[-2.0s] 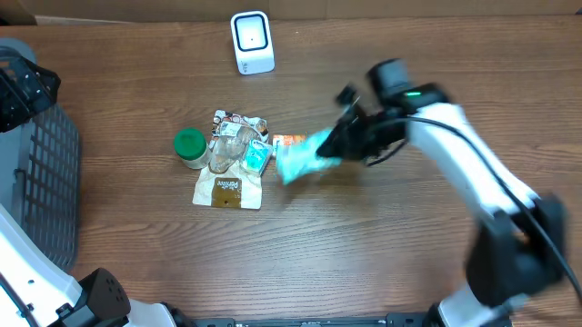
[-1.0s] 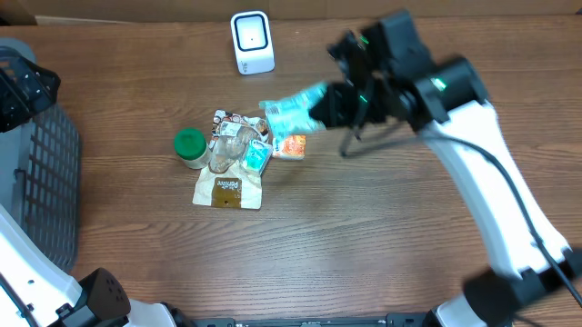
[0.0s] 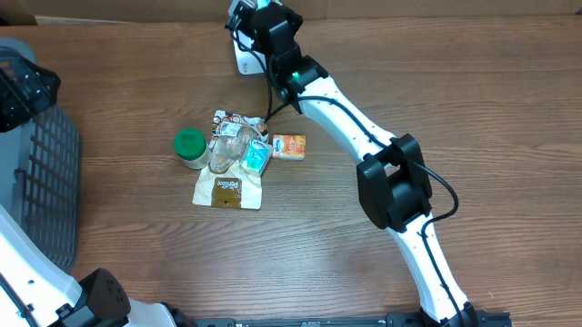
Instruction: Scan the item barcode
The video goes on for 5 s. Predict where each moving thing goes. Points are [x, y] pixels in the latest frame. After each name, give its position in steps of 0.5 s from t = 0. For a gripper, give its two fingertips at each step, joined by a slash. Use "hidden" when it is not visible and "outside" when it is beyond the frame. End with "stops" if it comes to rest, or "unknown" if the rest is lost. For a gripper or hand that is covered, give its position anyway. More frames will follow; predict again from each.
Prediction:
large teal wipes packet: [264, 9] [259, 16] [254, 21] [250, 19] hidden [397, 68] [443, 148] [447, 176] stops
robot's right gripper: [274, 11]/[274, 11] [266, 16]/[266, 16] [265, 24]/[265, 23] [268, 4]/[268, 4] [295, 11]/[296, 11] [444, 88]/[444, 88] [459, 153]/[462, 156] [449, 124]/[472, 141] [330, 105]/[342, 111] [286, 133]/[292, 136] [289, 150]/[296, 153]

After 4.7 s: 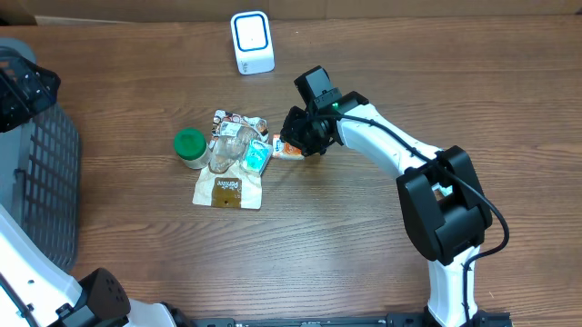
orange tissue pack: [289, 147] [297, 155] [336, 144] [336, 144] [339, 143] [344, 134] [345, 134] [345, 134] [345, 134] [344, 134] [339, 135]
robot's right gripper: [284, 140]/[290, 143] [297, 155]/[305, 156] [328, 117]/[336, 113] [318, 134]/[318, 134] [342, 155]/[342, 155] [350, 129]/[357, 129] [364, 113]/[380, 115] [359, 121]/[375, 122] [355, 129]/[370, 130] [351, 140]/[366, 141] [350, 141]/[350, 141]

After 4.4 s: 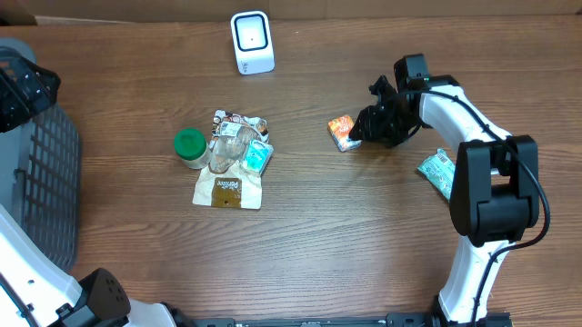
orange tissue pack: [345, 134] [340, 135] [336, 136] [324, 110] [316, 90] [314, 65] [316, 48] [307, 69] [284, 22] hidden hidden
robot's right gripper: [352, 136]/[367, 138] [348, 141]/[354, 141] [345, 152]/[346, 152] [332, 118]/[332, 118] [326, 107]/[326, 107] [325, 83]/[325, 83] [329, 69]/[329, 69] [314, 87]/[314, 87] [310, 40]/[310, 40] [273, 28]/[273, 28] [266, 34]/[266, 34]

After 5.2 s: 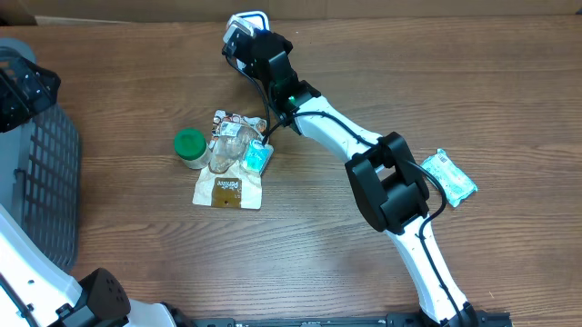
orange tissue pack: hidden [238, 26] [244, 30] [325, 23] [388, 72] [402, 112] [406, 139] [409, 152] stops
robot's right gripper: [258, 34]/[258, 34] [255, 33]/[255, 33] [266, 43]/[266, 43] [340, 27]/[340, 27] [404, 86]/[404, 86] [401, 128]/[402, 128] [417, 141]/[418, 141] [399, 138]/[418, 147] [293, 132]/[313, 140] [259, 151]/[279, 158] [253, 158]/[267, 163]

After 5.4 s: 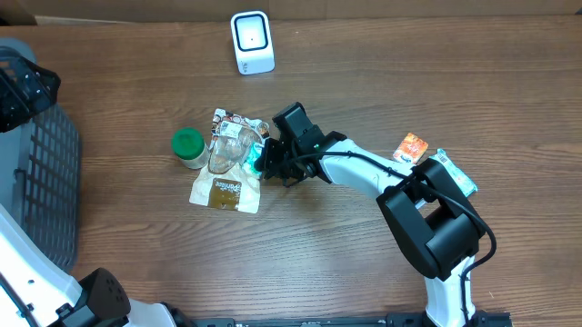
small teal tissue pack: [256, 159] [276, 154] [312, 149] [331, 150] [335, 145] stops
robot's right gripper: [259, 167]/[261, 167] [276, 160]/[276, 160] [322, 163]/[322, 163] [324, 159]/[341, 151] [334, 157]/[349, 159] [327, 163]/[338, 172] [341, 152]/[347, 156] [354, 142]/[365, 145] [347, 141]/[357, 147] [340, 145]/[350, 153] [338, 146]/[346, 153]

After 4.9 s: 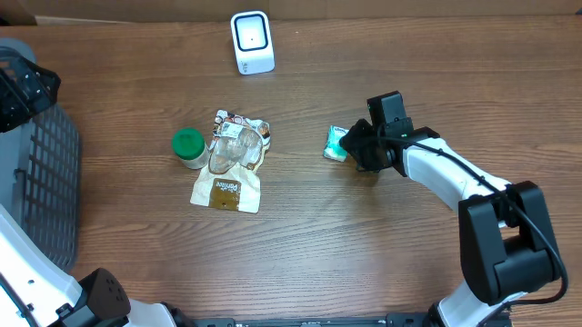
small teal tissue pack: [337, 144] [335, 144] [326, 148] [310, 134] [307, 130] [312, 88] [312, 44] hidden hidden hidden [256, 21]
robot's right gripper: [341, 143]/[349, 150] [336, 150]/[343, 157] [330, 155]/[330, 155] [319, 143]/[319, 143] [317, 141]/[317, 141] [332, 152]/[332, 152] [318, 55]/[318, 55] [292, 22]/[292, 22] [267, 36]/[267, 36] [263, 36]/[263, 36] [270, 38]/[270, 38]

